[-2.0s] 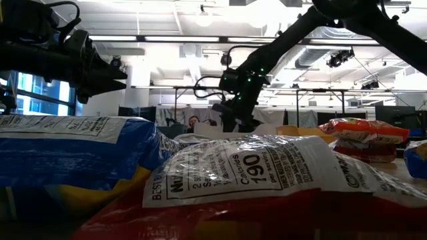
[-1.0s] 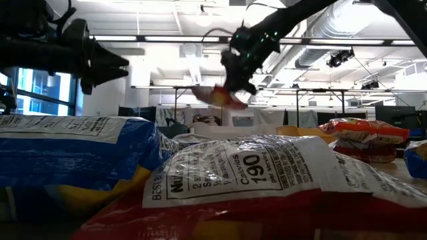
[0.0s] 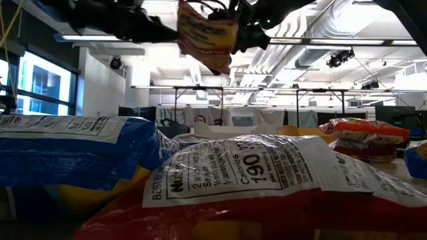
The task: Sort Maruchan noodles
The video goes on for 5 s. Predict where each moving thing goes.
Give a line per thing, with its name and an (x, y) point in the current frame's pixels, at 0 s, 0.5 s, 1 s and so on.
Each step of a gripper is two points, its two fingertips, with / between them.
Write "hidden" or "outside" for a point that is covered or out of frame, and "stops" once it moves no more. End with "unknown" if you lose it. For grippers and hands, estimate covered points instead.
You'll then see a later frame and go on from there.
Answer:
red and yellow roast beef ramen packet: (207, 37) (215, 39) (213, 31) (209, 39) (204, 47) (202, 49) (202, 44) (201, 47) (234, 88) (244, 111) (246, 118)
robot's left gripper: (185, 38)/(180, 37) (193, 35)/(187, 38) (196, 25)/(191, 29) (195, 27)/(192, 30) (191, 38)/(190, 38) (189, 39)/(189, 38) (189, 34)/(189, 33) (187, 43)/(188, 40) (179, 59)/(181, 56) (176, 63)/(179, 60) (176, 64)/(178, 62)
robot's right gripper: (201, 40)/(201, 40) (206, 41)/(206, 41) (206, 32)/(206, 32) (199, 45)/(199, 45) (211, 60)/(210, 68) (218, 35)/(215, 49) (205, 39)/(205, 50) (205, 45)/(205, 46) (235, 82)/(236, 82) (244, 113)/(245, 114) (251, 119)/(252, 119)

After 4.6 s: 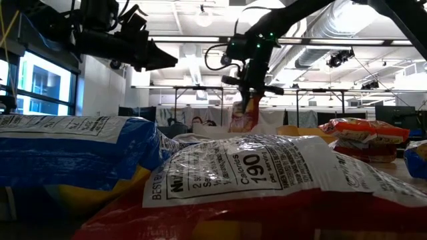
red and yellow roast beef ramen packet: (245, 115) (246, 119) (247, 122) (247, 124) (246, 127) (245, 126) (244, 126) (244, 126) (246, 126) (248, 126) (250, 126)
robot's left gripper: (176, 64)/(178, 62) (176, 64)/(178, 62) (176, 65)/(178, 62) (176, 65)/(178, 63) (176, 66)/(178, 64) (176, 67)/(178, 65) (176, 66)/(178, 64) (176, 67)/(178, 64) (175, 72)/(177, 69) (175, 72)/(177, 70) (174, 75)/(176, 73)
robot's right gripper: (245, 113)/(246, 114) (250, 119)/(253, 119) (244, 118)/(254, 120) (246, 124)/(248, 124) (244, 129)/(246, 129) (244, 121)/(255, 122) (224, 100)/(226, 101) (230, 124)/(230, 124) (248, 125)/(248, 125) (239, 96)/(239, 96) (244, 92)/(244, 92)

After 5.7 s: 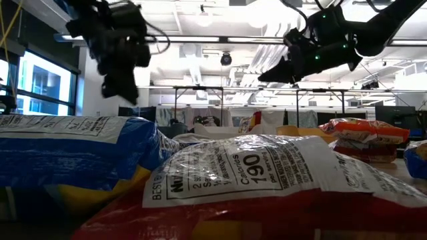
orange chicken ramen packet: hidden hidden hidden hidden (145, 124) (192, 121) (220, 131) (232, 139) (232, 139) (232, 139) (224, 138)
robot's left gripper: (134, 106)/(135, 101) (133, 127)/(138, 119) (125, 146)/(129, 136) (126, 144)/(127, 140) (143, 126)/(143, 126) (195, 85)/(195, 85) (187, 94)/(187, 94) (193, 119)/(199, 110) (191, 125)/(197, 116) (193, 122)/(198, 111) (194, 112)/(199, 99)
robot's right gripper: (257, 79)/(257, 79) (257, 70)/(257, 70) (259, 70)/(259, 70) (260, 73)/(260, 73) (260, 75)/(260, 75) (238, 71)/(238, 80) (223, 100)/(228, 111) (243, 112)/(247, 118) (252, 139)/(260, 143) (246, 142)/(251, 147) (237, 142)/(237, 142)

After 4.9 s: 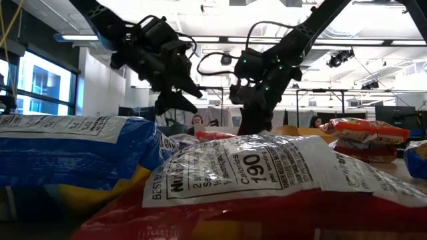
orange chicken ramen packet: (225, 139) (222, 132) (214, 123) (211, 119) (207, 121) (208, 136) (212, 140) (218, 141) (219, 142) (215, 142) (218, 129)
robot's left gripper: (196, 111)/(201, 99) (197, 103)/(199, 90) (195, 107)/(199, 95) (195, 109)/(200, 97) (196, 115)/(200, 103) (201, 123)/(205, 112) (193, 148)/(202, 136) (201, 145)/(209, 132) (207, 141)/(215, 127) (212, 145)/(220, 129) (218, 125)/(220, 119)
robot's right gripper: (238, 144)/(238, 144) (228, 122)/(228, 122) (219, 109)/(219, 109) (211, 98)/(211, 98) (207, 94)/(207, 94) (220, 102)/(220, 102) (260, 145)/(260, 145) (256, 144)/(256, 144) (266, 151)/(266, 151) (251, 157)/(251, 157) (245, 154)/(245, 154)

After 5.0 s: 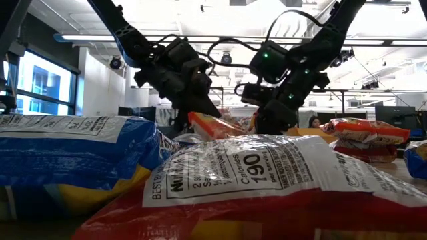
orange chicken ramen packet: (218, 129) (216, 123) (180, 116) (144, 110) (134, 116) (132, 120) (132, 121) (132, 125) stops
robot's left gripper: (218, 125)/(220, 119) (215, 110)/(215, 110) (168, 83)/(168, 83) (141, 92)/(141, 92) (134, 113)/(134, 113) (136, 112)/(136, 112) (136, 111)/(136, 111) (135, 117)/(135, 117) (134, 120)/(134, 121) (131, 117)/(133, 121) (132, 103)/(134, 107)
robot's right gripper: (245, 154)/(245, 154) (241, 150)/(241, 150) (235, 138)/(235, 138) (232, 135)/(232, 135) stops

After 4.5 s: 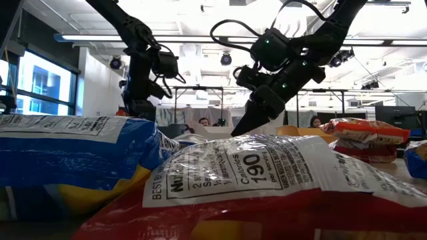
blue and yellow ramen packet: (423, 159) (423, 159) (423, 159) (423, 159) (423, 159) (407, 158) (372, 158) (349, 160) (337, 160) hidden hidden
robot's left gripper: (131, 117)/(133, 121) (132, 103)/(134, 107) (155, 83)/(158, 82) (175, 66)/(174, 65) (182, 72)/(182, 72) (184, 82)/(184, 82) stops
robot's right gripper: (232, 135)/(232, 135) (232, 135)/(232, 135) (232, 136)/(232, 136) (238, 121)/(238, 121) (398, 77)/(398, 77) outside (306, 116)/(306, 116) (361, 124)/(378, 133) (318, 150)/(338, 164) (306, 147)/(319, 159) (284, 124)/(284, 124)

